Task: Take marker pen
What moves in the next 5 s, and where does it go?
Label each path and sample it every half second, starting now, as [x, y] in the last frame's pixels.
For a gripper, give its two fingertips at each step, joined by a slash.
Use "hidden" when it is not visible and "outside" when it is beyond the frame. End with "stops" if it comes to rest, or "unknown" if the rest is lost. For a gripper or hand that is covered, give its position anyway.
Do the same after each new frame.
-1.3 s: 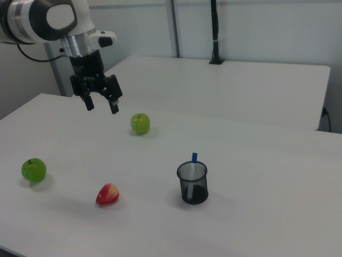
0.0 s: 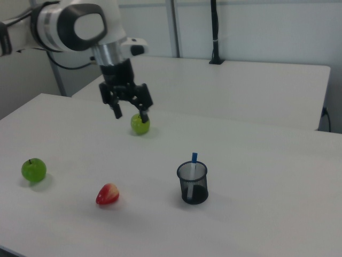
blue and white marker pen: [192, 177] [192, 177] [192, 177] [193, 177] [194, 177] [196, 177] [194, 167] [190, 152] [180, 138] [165, 126] [145, 134]
black robot gripper: [119, 117]/[145, 122] [145, 132]/[171, 136] [171, 147]/[196, 151] [189, 158]/[208, 161] [194, 161]/[204, 162] [195, 160]/[202, 161] [193, 150]/[199, 151] [190, 135]/[196, 135] [180, 121]/[186, 122] [166, 110]/[171, 110] [146, 119]/[152, 120]

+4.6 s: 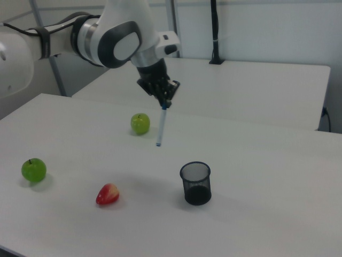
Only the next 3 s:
blue and white marker pen: [162, 123] [140, 138] [118, 152] [97, 166] [97, 168] [97, 170] [97, 171]
black robot gripper: [162, 107]/[168, 108] [142, 123]/[147, 123] [121, 138]/[126, 139] [102, 152]/[107, 153] [98, 141]/[110, 142] [95, 130]/[112, 132] [92, 122]/[114, 125]

